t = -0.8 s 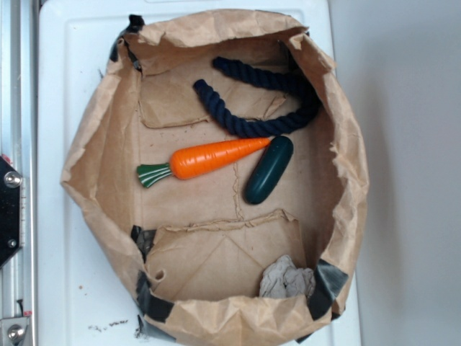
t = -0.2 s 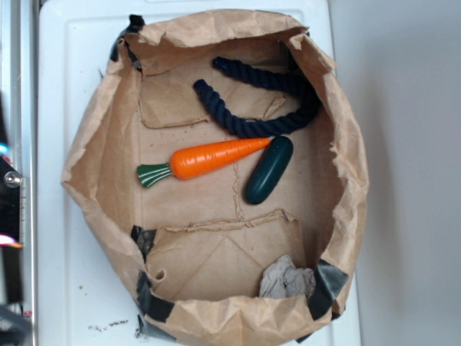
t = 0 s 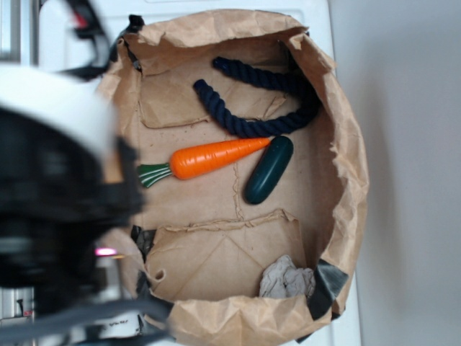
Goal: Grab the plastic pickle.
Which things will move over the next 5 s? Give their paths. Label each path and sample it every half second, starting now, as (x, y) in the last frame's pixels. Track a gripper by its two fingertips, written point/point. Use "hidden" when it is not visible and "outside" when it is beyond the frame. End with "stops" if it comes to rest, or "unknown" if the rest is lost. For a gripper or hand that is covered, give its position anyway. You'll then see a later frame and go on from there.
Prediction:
black robot gripper: (54, 191)/(108, 223) (151, 168)/(209, 208) (220, 156)/(281, 199) (241, 159)/(303, 202) (241, 159)/(303, 202) (246, 159)/(303, 201) (234, 162)/(285, 198) (237, 152)/(287, 187) (250, 154)/(298, 187) (256, 159)/(292, 183) (254, 162)/(280, 179)

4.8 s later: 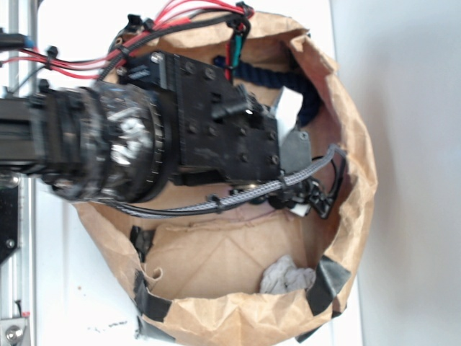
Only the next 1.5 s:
black robot gripper: (256, 162)/(281, 179) (252, 162)/(279, 179) (249, 162)/(276, 180) (246, 162)/(274, 180)

